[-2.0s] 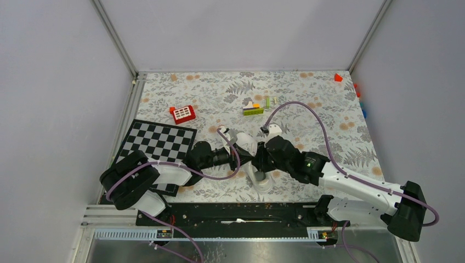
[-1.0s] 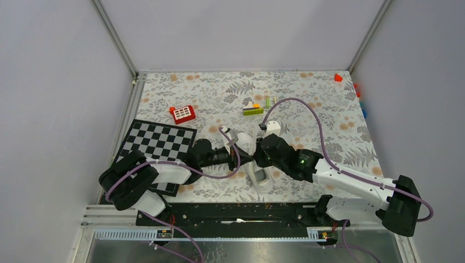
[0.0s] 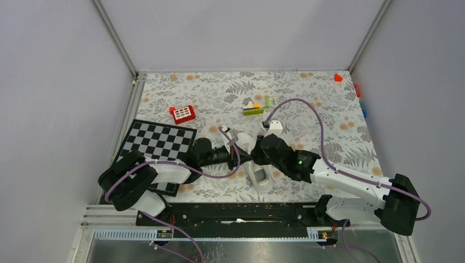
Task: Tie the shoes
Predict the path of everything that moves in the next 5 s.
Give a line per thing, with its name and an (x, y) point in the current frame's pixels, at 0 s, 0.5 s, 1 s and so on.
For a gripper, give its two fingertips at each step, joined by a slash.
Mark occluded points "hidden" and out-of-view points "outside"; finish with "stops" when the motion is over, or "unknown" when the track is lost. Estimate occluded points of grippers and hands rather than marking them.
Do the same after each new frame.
robot's right gripper: (251, 153)/(253, 153) (251, 152)/(253, 152) (251, 158)/(259, 155) (261, 153)/(264, 153) (254, 153)/(260, 150) (251, 151)/(257, 145) (251, 151)/(257, 145) (258, 148)/(263, 144) (259, 151)/(264, 146) (260, 151)/(265, 147) (254, 154)/(258, 149)

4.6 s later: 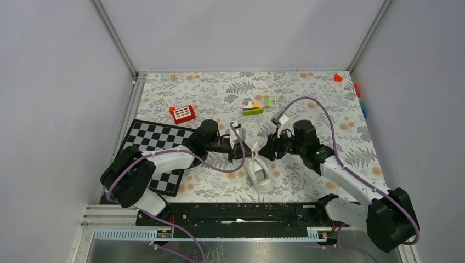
robot's right gripper: (258, 152)/(263, 148) (253, 152)/(257, 147) (252, 151)/(257, 146) (253, 146)/(253, 146) (266, 139)/(266, 139) (271, 129)/(271, 129) (262, 134)/(262, 134) (259, 145)/(259, 145) (266, 158)/(266, 158) (263, 165)/(263, 165) (260, 157)/(260, 157)

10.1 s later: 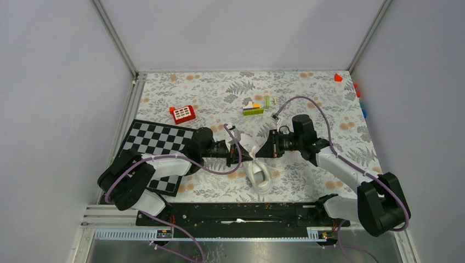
robot's left gripper: (253, 157)/(253, 158) (253, 156)/(253, 156) (255, 155)/(255, 155) (255, 155)/(255, 155) (255, 155)/(255, 155) (255, 155)/(255, 155) (255, 156)/(255, 156) (256, 157)/(256, 157) (255, 158)/(256, 158) (254, 156)/(255, 161) (250, 147)/(255, 161)

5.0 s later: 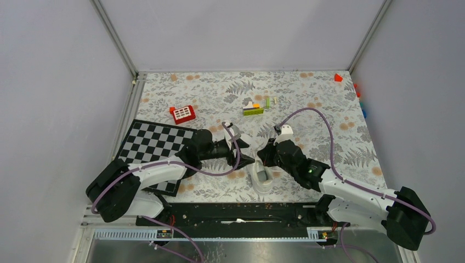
robot's left gripper: (250, 146)/(255, 160) (254, 138)/(260, 154) (257, 140)/(262, 152) (261, 144)/(261, 144) (258, 144)/(258, 144) (256, 146)/(256, 147) (257, 150)/(257, 150) (257, 153)/(257, 153) stops
robot's right gripper: (258, 152)/(258, 152) (258, 152)/(258, 152) (258, 152)/(258, 152) (258, 152)/(258, 152) (258, 152)/(258, 152) (260, 151)/(260, 151) (260, 152)/(260, 152) (259, 153)/(261, 152) (262, 154)/(268, 153) (267, 150)/(273, 151) (260, 150)/(265, 151)

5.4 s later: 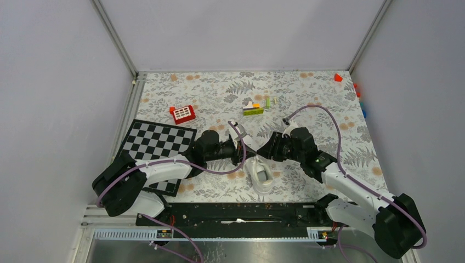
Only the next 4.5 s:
robot's left gripper: (256, 153)/(256, 153) (256, 153)/(256, 153) (256, 154)/(256, 154) (252, 154)/(252, 154) (245, 160)/(245, 160) (239, 162)/(239, 162) (237, 162)/(237, 163) (236, 160)/(236, 161) (231, 163)/(231, 163) (233, 158)/(233, 158)
robot's right gripper: (257, 151)/(262, 152) (257, 153)/(258, 153) (260, 151)/(260, 151) (265, 148)/(265, 148) (268, 146)/(268, 146) (270, 147)/(270, 147) (275, 150)/(275, 150) (281, 147)/(281, 147) (280, 152)/(280, 152) (286, 146)/(286, 146)

